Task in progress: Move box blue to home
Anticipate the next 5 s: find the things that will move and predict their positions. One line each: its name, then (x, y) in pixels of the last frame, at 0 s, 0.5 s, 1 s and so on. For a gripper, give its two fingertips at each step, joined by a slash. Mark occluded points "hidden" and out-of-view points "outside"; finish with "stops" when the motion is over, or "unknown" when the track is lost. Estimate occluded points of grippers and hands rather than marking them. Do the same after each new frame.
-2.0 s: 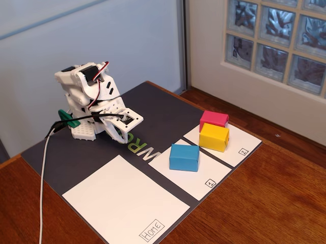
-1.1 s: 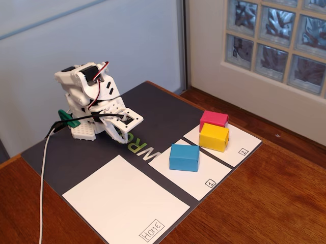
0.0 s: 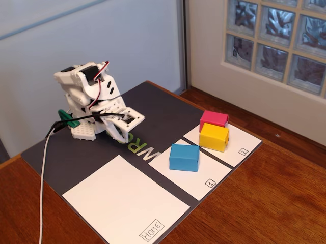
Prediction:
blue box: (184, 158) (184, 158) (184, 158) (184, 158) (184, 158) (184, 158) (184, 158) (184, 158) (184, 157) (183, 156) (160, 150)
gripper: (121, 144)/(121, 144) (121, 143)/(121, 143) (139, 138)/(139, 138) (165, 137)/(165, 137) (176, 138)/(176, 138) (179, 131)/(168, 165) (184, 132)/(173, 167) (187, 140)/(177, 175) (184, 153)/(176, 180) (184, 156)/(180, 169) (174, 141)/(167, 153)

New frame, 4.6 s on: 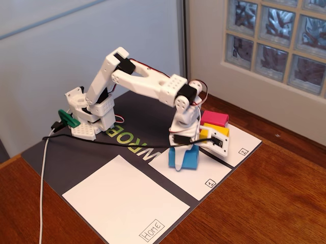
blue box: (183, 156) (154, 148) (127, 147) (113, 175) (108, 193) (114, 197) (111, 198) stops
gripper: (183, 155)/(179, 167) (166, 137)/(159, 149) (124, 143)/(111, 155) (106, 175)/(90, 186) (116, 190)/(100, 201) (121, 194)/(105, 204) (120, 193)/(91, 211) (112, 163)/(88, 176) (112, 131)/(111, 131) (123, 133)/(123, 133) (126, 142)/(126, 142)

